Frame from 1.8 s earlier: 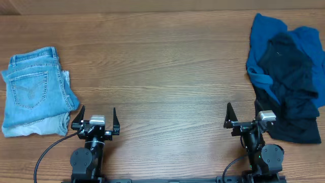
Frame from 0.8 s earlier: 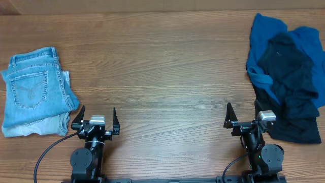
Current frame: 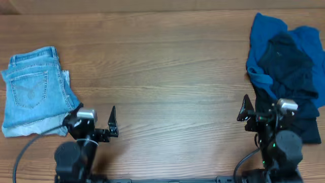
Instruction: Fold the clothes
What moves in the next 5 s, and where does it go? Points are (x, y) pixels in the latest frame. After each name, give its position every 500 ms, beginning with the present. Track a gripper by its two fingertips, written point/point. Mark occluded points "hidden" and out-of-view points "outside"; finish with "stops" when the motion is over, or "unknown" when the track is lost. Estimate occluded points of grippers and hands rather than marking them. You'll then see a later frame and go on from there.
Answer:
dark navy T-shirt: (289, 74) (289, 74) (289, 74) (244, 83) (199, 92) (199, 92) (199, 91) (222, 82) (229, 76) (191, 84) (184, 85)
robot's left gripper: (83, 105)/(112, 107) (94, 88)/(122, 92) (95, 89)/(123, 93) (95, 87)/(123, 92) (97, 87)/(124, 90) (97, 87)/(124, 90) (97, 87)/(124, 91) (97, 87)/(124, 91) (97, 87)/(124, 91) (96, 85)/(124, 88) (145, 85)/(166, 91)
robot's right gripper: (244, 98)/(273, 101) (245, 75)/(275, 80) (278, 92)/(298, 105) (225, 74)/(228, 72) (221, 67)/(242, 61) (223, 68)/(236, 73) (226, 73)/(231, 75) (278, 8)/(278, 8) (238, 13)/(238, 13) (215, 39)/(232, 34) (242, 48)/(263, 50)

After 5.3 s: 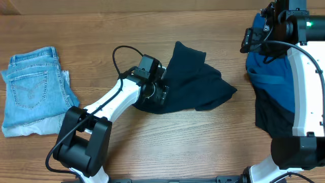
dark navy T-shirt: (184, 85) (184, 85) (175, 85) (150, 82) (144, 81) (150, 79) (178, 74) (184, 83) (183, 86) stops
robot's left gripper: (149, 92)/(165, 97) (149, 91)/(160, 94) (145, 81)/(145, 81) (94, 68)/(96, 68) (95, 69)/(97, 69) (95, 69)/(97, 69) (100, 66)/(101, 66) (99, 66)/(101, 66) (97, 66)/(101, 65) stops
robot's right gripper: (242, 48)/(262, 50) (242, 49)/(262, 51) (242, 53)/(262, 55) (194, 90)/(209, 87) (176, 92)/(191, 87) (184, 91)/(184, 91) (256, 52)/(256, 52) (239, 70)/(248, 72) (226, 77)/(235, 78) (223, 89)/(230, 90) (228, 108)/(228, 108)

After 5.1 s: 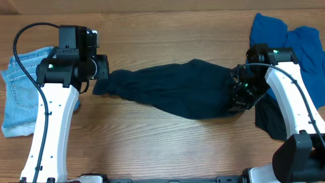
dark navy T-shirt: (183, 88) (186, 91) (187, 91) (187, 90) (187, 90) (185, 83) (175, 51) (167, 44) (163, 44) (167, 54) (170, 61)
robot's left gripper: (95, 67)/(103, 66) (107, 89)/(119, 88) (107, 76)/(107, 76) (106, 73)/(106, 73) (106, 73)/(106, 73) (104, 68)/(104, 67) (81, 29)/(81, 29) (70, 21)/(71, 21) outside (108, 67)/(108, 67) (112, 92)/(112, 92)
robot's right gripper: (228, 111)/(230, 111) (227, 106)/(229, 106) (224, 97)/(231, 98) (223, 115)/(231, 116) (223, 113)/(231, 115) (229, 83)/(229, 83) (275, 22)/(275, 22) (270, 21)/(270, 21) outside (243, 67)/(243, 67) (247, 86)/(248, 86)

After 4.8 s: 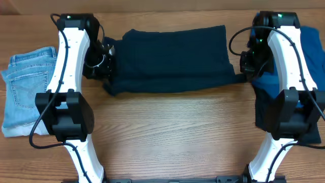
robot's left gripper: (110, 82)/(110, 82) (114, 69)/(114, 69) (104, 69)/(111, 67) (106, 83)/(110, 82) (106, 90)/(113, 90) (107, 96)/(114, 95) (105, 83)/(112, 82) (87, 81)/(87, 81) (81, 88)/(95, 84) (81, 78)/(95, 74) (96, 50)/(109, 46)
robot's right gripper: (247, 80)/(247, 80) (245, 71)/(245, 72) (237, 72)/(243, 73) (217, 76)/(220, 76) (216, 78)/(219, 78) (217, 78)/(220, 78) (217, 79)/(220, 78) (217, 79)/(220, 79) (216, 79)/(220, 79) (227, 88)/(233, 89) (227, 91)/(234, 93)

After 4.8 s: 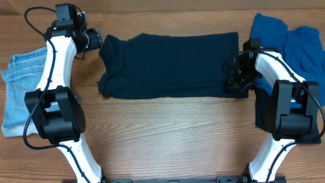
robot's left gripper: (86, 47)/(101, 42) (102, 52)/(112, 49) (93, 37)/(94, 37) (94, 60)/(105, 56) (97, 60)/(106, 58) (103, 63)/(114, 64) (109, 68)/(114, 68) (105, 47)/(114, 47) (86, 75)/(93, 72) (106, 79)/(106, 78) (83, 105)/(91, 102)
robot's right gripper: (227, 91)/(234, 92) (227, 91)/(234, 93) (227, 91)/(234, 93) (227, 91)/(234, 93) (235, 73)/(246, 75) stops

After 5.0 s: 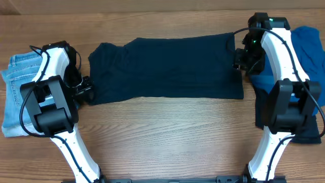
dark navy T-shirt: (166, 69) (165, 69) (165, 69) (165, 69) (165, 69) (164, 70) (164, 73) (164, 77) stops
robot's left gripper: (83, 105)/(91, 102) (74, 78)/(85, 73) (77, 29)/(90, 26) (96, 41)/(107, 38) (102, 43)/(113, 41) (106, 46)/(106, 46) (100, 44)/(100, 44) (98, 63)/(98, 63) (90, 72)/(98, 67) (97, 55)/(107, 47) (104, 54)/(120, 49)
robot's right gripper: (234, 73)/(245, 76) (232, 67)/(246, 70) (227, 22)/(250, 23) (220, 35)/(240, 34) (225, 38)/(225, 38) (225, 39)/(225, 39) (230, 35)/(230, 35) (241, 53)/(242, 53) (245, 62)/(249, 63) (234, 61)/(244, 63) (229, 61)/(239, 61)

